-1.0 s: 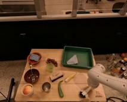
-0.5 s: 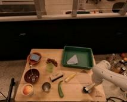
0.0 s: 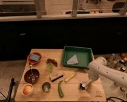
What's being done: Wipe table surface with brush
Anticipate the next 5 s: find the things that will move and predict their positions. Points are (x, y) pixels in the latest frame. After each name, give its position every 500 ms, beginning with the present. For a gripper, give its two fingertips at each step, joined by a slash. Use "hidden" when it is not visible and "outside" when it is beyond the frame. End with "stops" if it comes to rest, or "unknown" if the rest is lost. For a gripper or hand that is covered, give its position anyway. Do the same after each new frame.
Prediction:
white brush with black bristles: (87, 83) (84, 84) (84, 85) stops
robot's right gripper: (92, 82)/(91, 81) (89, 83)/(88, 82) (88, 84)/(87, 83) stops

